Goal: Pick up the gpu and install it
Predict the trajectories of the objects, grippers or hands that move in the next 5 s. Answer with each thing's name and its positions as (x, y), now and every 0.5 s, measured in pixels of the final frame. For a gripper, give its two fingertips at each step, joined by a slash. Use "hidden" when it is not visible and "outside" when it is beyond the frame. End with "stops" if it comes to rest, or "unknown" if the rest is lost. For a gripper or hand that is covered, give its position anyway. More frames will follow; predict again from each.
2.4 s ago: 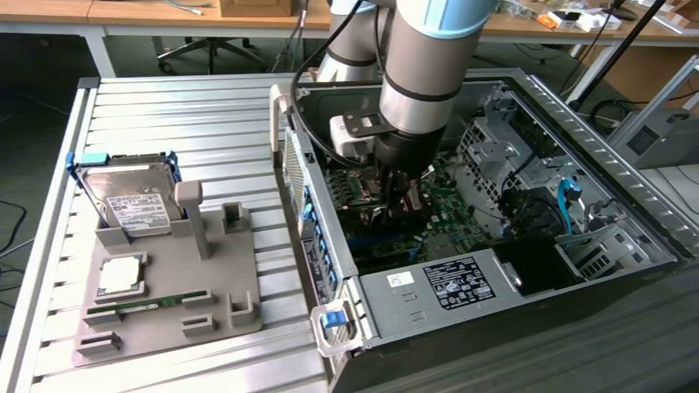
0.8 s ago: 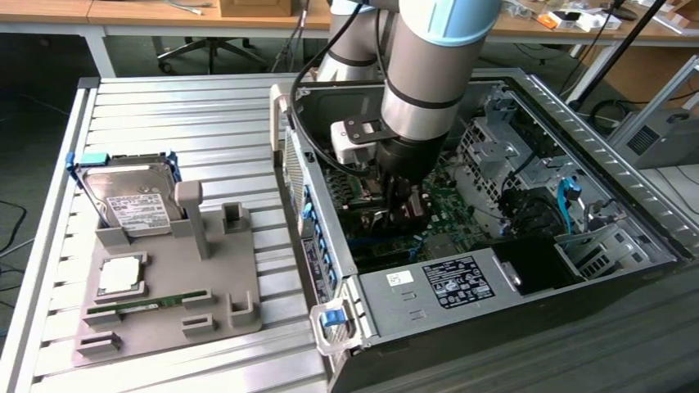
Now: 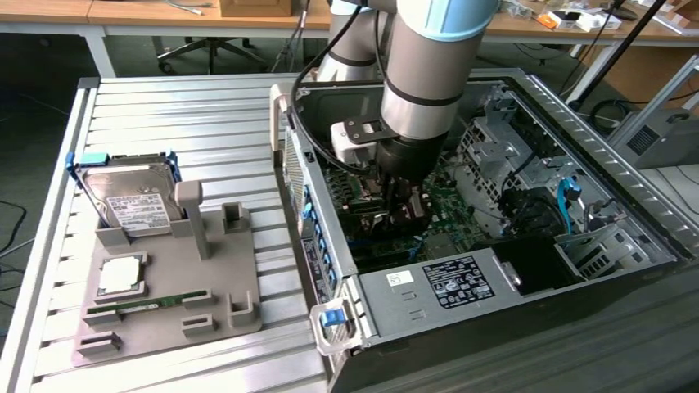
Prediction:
black graphics card: (390, 225) (392, 222) (394, 219) (396, 216) (398, 212) (397, 210) (395, 209) stops
gripper: (387, 214)/(391, 224) (387, 214)/(392, 224) (389, 212)/(393, 222) (396, 208)/(400, 217) (395, 205)/(400, 215) (393, 203)/(398, 212) stops

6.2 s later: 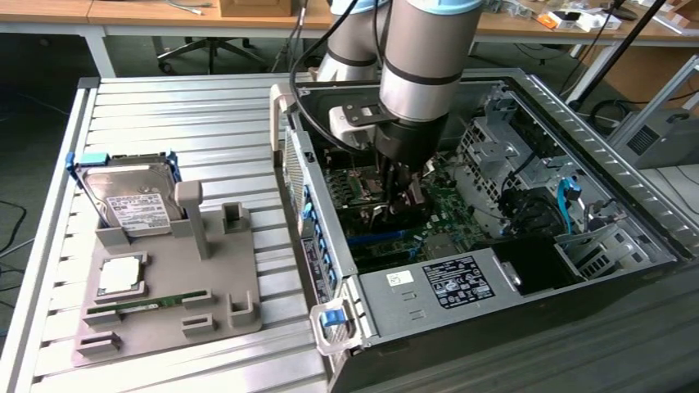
black graphics card: (390, 215) (390, 215) (390, 217) (390, 219) (390, 221) (390, 221) (391, 220) (397, 219) (405, 217) stops
gripper: (387, 206)/(391, 215) (387, 206)/(391, 216) (386, 207)/(391, 217) (387, 210)/(391, 220) (387, 212)/(391, 222) (387, 212)/(391, 222) (387, 210)/(391, 220) (394, 209)/(398, 218) (402, 207)/(406, 217) stops

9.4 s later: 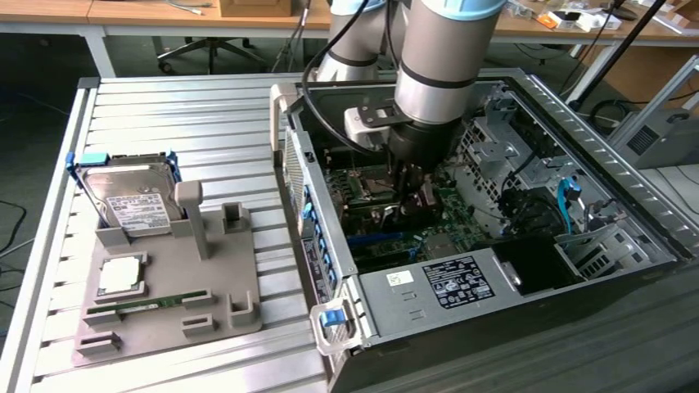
black graphics card: (400, 216) (396, 217) (392, 217) (389, 218) (386, 219) stops
gripper: (398, 206)/(402, 216) (394, 207)/(398, 216) (390, 207)/(393, 217) (384, 208)/(388, 218) stops

